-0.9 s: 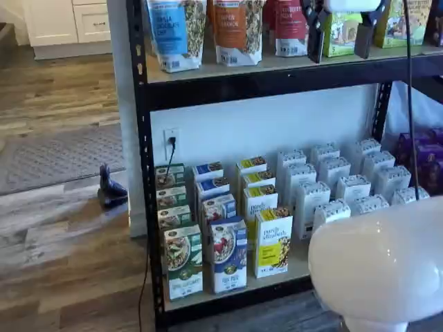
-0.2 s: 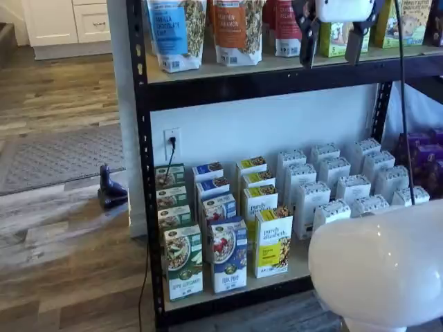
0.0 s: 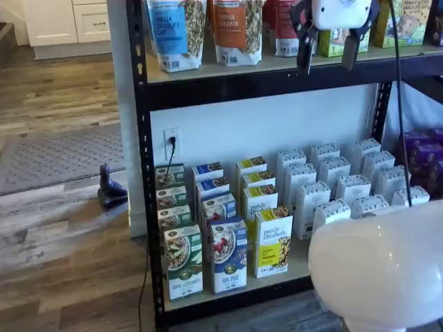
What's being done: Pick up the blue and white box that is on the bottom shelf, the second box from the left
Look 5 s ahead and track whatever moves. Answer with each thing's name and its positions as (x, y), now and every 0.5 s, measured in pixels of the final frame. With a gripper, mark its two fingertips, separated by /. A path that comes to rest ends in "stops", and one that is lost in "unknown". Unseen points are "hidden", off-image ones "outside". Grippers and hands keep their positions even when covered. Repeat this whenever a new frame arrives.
robot gripper: (305, 75)/(348, 70) (299, 98)/(343, 92) (293, 129)/(334, 120) (283, 161)/(323, 152) (273, 189)/(311, 182) (266, 206)/(301, 200) (261, 214)/(294, 210) (257, 220)/(290, 215) (254, 227)/(287, 221) (250, 234)/(281, 228) (245, 240)/(275, 233)

